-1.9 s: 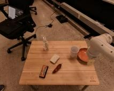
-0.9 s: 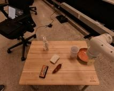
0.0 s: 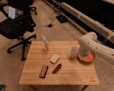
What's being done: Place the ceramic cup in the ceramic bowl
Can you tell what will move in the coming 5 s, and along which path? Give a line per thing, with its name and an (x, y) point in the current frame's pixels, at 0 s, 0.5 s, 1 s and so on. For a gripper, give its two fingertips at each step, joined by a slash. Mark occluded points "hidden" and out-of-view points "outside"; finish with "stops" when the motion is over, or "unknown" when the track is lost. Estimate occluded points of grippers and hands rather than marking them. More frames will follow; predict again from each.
robot's right gripper: (80, 59)/(79, 57) (77, 58)/(77, 57) (78, 59)/(78, 57) (77, 58)/(77, 56) (78, 58)/(77, 56) (80, 60)/(78, 55) (79, 60)/(74, 50) (76, 58)/(70, 48) (74, 54)/(68, 45) (76, 54)/(72, 45) (79, 56)/(74, 47)

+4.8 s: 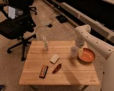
translucent white cup: (74, 52) (75, 52) (75, 53) (76, 53) (76, 54) (77, 54) (78, 54) (78, 54) (79, 54) (80, 54) (80, 54)
robot's right gripper: (79, 55)/(74, 46) (79, 58)/(74, 49) (77, 58)/(74, 53) (75, 57)/(75, 57) (77, 55)/(76, 55) (79, 54)/(78, 54) (76, 53)/(76, 52) (75, 50)/(75, 49) (79, 53)/(79, 52) (82, 54)/(81, 53) (84, 55)/(84, 55)

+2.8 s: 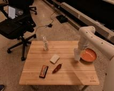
translucent white cup: (77, 54) (78, 54) (79, 54) (79, 54) (80, 54) (81, 54) (81, 54) (82, 54) (83, 54) (83, 54) (84, 54)
robot's right gripper: (78, 54)/(78, 53) (75, 52)/(74, 51) (78, 51)/(77, 50) (82, 53)/(81, 53) (83, 55)/(83, 54) (84, 54)/(83, 54) (83, 51)/(82, 50) (85, 55)/(85, 54) (87, 55)/(86, 54) (87, 57)/(84, 53) (86, 57)/(84, 53)

